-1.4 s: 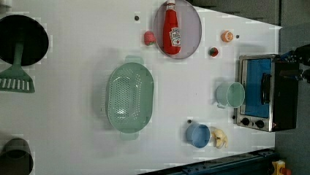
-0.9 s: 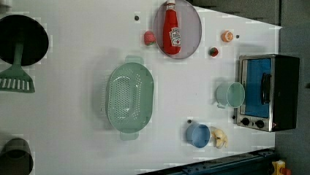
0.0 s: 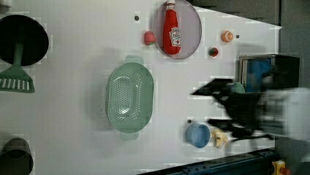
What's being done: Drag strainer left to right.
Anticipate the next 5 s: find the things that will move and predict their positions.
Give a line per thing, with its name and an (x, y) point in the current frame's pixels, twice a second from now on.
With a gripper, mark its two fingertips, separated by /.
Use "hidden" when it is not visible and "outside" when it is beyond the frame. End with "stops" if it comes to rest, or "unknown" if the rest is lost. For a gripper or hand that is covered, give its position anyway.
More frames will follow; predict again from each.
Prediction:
green oval strainer: (130, 98) (130, 98) (130, 98) (132, 96) (135, 95) (138, 96) (152, 96) (172, 96) (190, 96) (200, 95) (204, 94)
black two-finger gripper: (190, 94)/(206, 121) (144, 91)/(153, 119) (126, 91)/(132, 117) (127, 88)/(131, 111) (134, 80)/(135, 103) (138, 84)/(140, 106) (154, 82)/(156, 104) (173, 82)/(176, 103) (188, 83)/(190, 103) (198, 82)/(201, 101) (204, 80)/(209, 99)

